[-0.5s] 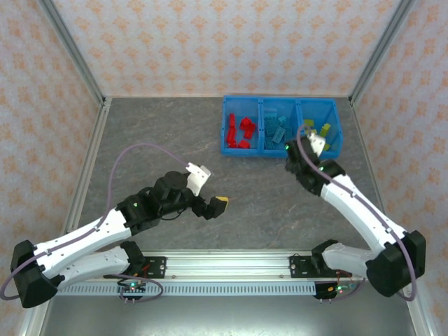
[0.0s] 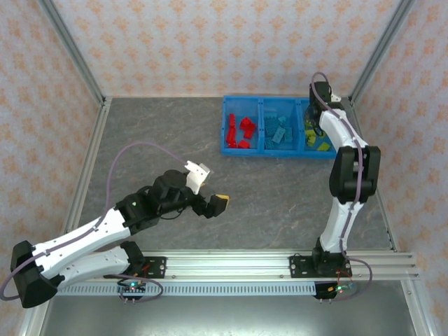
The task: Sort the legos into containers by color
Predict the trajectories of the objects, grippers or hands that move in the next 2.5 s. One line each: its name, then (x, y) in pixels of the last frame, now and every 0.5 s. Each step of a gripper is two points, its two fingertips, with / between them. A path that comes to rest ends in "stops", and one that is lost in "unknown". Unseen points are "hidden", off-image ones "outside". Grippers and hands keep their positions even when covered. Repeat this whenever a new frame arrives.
robot's left gripper: (208, 181)/(227, 197) (202, 178)/(223, 193) (166, 167)/(194, 176) (129, 167)/(156, 168) (128, 159)/(153, 156) (132, 158)/(156, 155)
robot's right gripper: (316, 118)/(322, 121) (319, 105)/(332, 113) (311, 141)/(331, 152) (313, 170)/(337, 179) (307, 155)/(330, 162) (305, 154)/(329, 161)

